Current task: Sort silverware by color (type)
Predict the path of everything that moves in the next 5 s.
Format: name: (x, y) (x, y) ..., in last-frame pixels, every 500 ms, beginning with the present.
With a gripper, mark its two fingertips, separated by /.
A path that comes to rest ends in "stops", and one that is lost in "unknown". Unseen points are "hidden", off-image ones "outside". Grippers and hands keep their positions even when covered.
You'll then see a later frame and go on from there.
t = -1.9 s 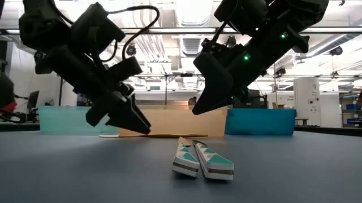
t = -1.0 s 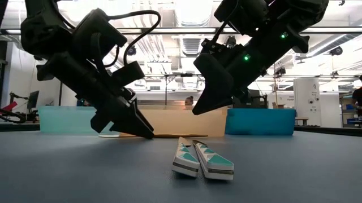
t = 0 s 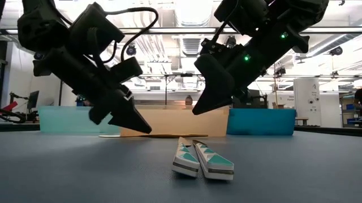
knife with tan handle: (153, 136) (152, 136) (147, 137) (147, 137) (147, 137) (146, 135) (141, 124) (139, 112) (141, 109) (142, 107) (140, 80)
orange plastic bin: (174, 121) (176, 121) (180, 121) stops
robot's left gripper: (149, 131)/(149, 131) (148, 135)/(149, 135) (147, 133)/(147, 134) (149, 133)/(149, 136) (148, 141)/(148, 143) (145, 137)/(145, 137) (142, 124)/(142, 124) (141, 110)/(141, 110) (141, 103)/(141, 103) (140, 105)/(140, 105) (144, 85)/(143, 84)
robot's right gripper: (193, 114)/(194, 114) (193, 114)/(194, 114) (193, 114)/(194, 114) (193, 114)/(194, 114) (193, 113)/(193, 113) (192, 114)/(193, 114) (181, 100)/(182, 100) (166, 79)/(171, 80) (163, 111)/(168, 105) (160, 116)/(161, 115) (166, 115)/(167, 114)

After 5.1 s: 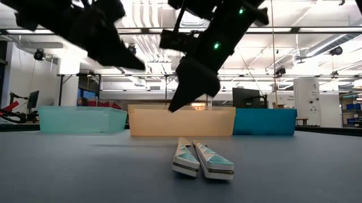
knife with tan handle: (139, 67) hidden hidden hidden hidden hidden hidden hidden (101, 54) (97, 70) (91, 89)
robot's left gripper: (145, 71)/(144, 69) (129, 5)/outside outside outside outside outside outside (137, 8)/(137, 8) (112, 50)/(112, 50) (105, 70)/(105, 70) (99, 88)/(99, 88)
robot's right gripper: (170, 110)/(170, 110) (184, 81)/(184, 81) outside outside outside outside outside (174, 13)/(180, 22) (191, 38)/(196, 42) (202, 57)/(206, 58) (202, 57)/(206, 57)

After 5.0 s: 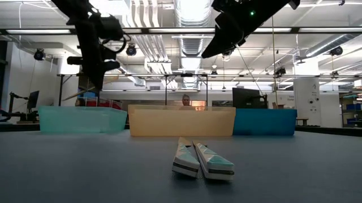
knife with tan handle: (91, 89) (87, 100) (86, 108) hidden hidden hidden hidden hidden hidden hidden hidden
robot's left gripper: (99, 88)/(99, 88) (93, 102)/(93, 102) (91, 110)/(91, 110) (94, 114)/(94, 114) (93, 120)/(93, 120) (92, 123)/(92, 123) (93, 123)/(93, 123) (92, 123)/(92, 123) (92, 123)/(92, 123) (89, 124)/(89, 124) (88, 125)/(88, 125)
robot's right gripper: (202, 57)/(206, 57) (201, 55)/(205, 54) (201, 56)/(205, 55) (201, 56)/(204, 55) (201, 56)/(204, 55) (201, 56)/(204, 55) (201, 56)/(204, 55) (200, 55)/(203, 55) (196, 52)/(199, 53) stops

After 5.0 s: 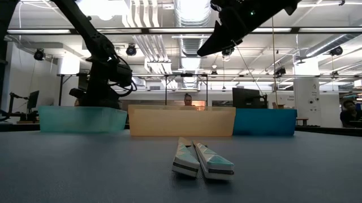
robot's left gripper: (88, 125)/(88, 125) (88, 125)/(88, 125) (88, 126)/(88, 126) (90, 130)/(90, 130) (90, 130)/(92, 130) (92, 113)/(95, 115) (103, 88)/(109, 88) (125, 69)/(128, 68) (126, 61)/(125, 62) (128, 49)/(126, 48) (126, 55)/(124, 56)
robot's right gripper: (197, 54)/(199, 55) (198, 55)/(200, 56) (198, 55)/(200, 56) (198, 55)/(200, 56) (198, 55)/(200, 56) (198, 55)/(200, 56) (198, 55)/(200, 56) (192, 43)/(196, 47) (201, 40)/(206, 54) (176, 20)/(185, 39) (188, 56)/(207, 73)

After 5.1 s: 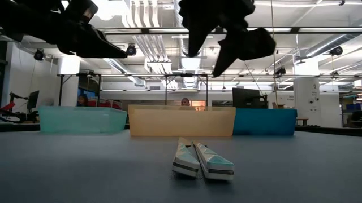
knife with teal and white patterned handle: (214, 161) (214, 161) (215, 162) (215, 162) (214, 162) (214, 161) (244, 161) (266, 160) (277, 158) (288, 156) (288, 120)
knife with teal and white patterned handle: (186, 159) (186, 159) (186, 159) (186, 159) (186, 159) (186, 159) (190, 159) (194, 159) (196, 159) stops
robot's left gripper: (126, 55)/(125, 55) (127, 57)/(125, 58) (127, 58)/(125, 59) (127, 66)/(125, 68) stops
robot's right gripper: (194, 57)/(215, 74) (203, 70)/(233, 86) (208, 131)/(240, 139) (210, 154)/(240, 157) (216, 154)/(244, 156) (196, 131)/(225, 136) (202, 149)/(230, 150) (217, 150)/(244, 148) (227, 150)/(236, 150) (233, 150)/(234, 150) (242, 126)/(243, 126)

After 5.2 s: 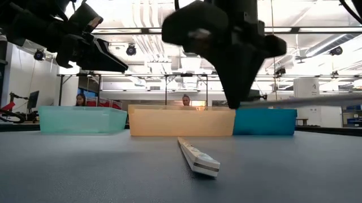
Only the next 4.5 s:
knife with teal and white patterned handle: (288, 103) (243, 85) (208, 58) (186, 56) (166, 54) (160, 51) (163, 37) (162, 24) (159, 13) (158, 8)
robot's left gripper: (127, 68)/(125, 69) (127, 67)/(125, 68) (126, 51)/(124, 51) (119, 20)/(119, 20) (119, 18)/(121, 19) (121, 13)/(122, 13) (124, 12)/(125, 11) (132, 14)/(132, 12) (150, 17)/(148, 13) (159, 5)/outside
robot's right gripper: (239, 109)/(240, 109) (209, 84)/(210, 84) (193, 55)/(193, 55) (182, 54)/(183, 54) (159, 47)/(159, 47) (156, 47)/(156, 47) (164, 28)/(164, 28) (170, 3)/(170, 3) outside outside

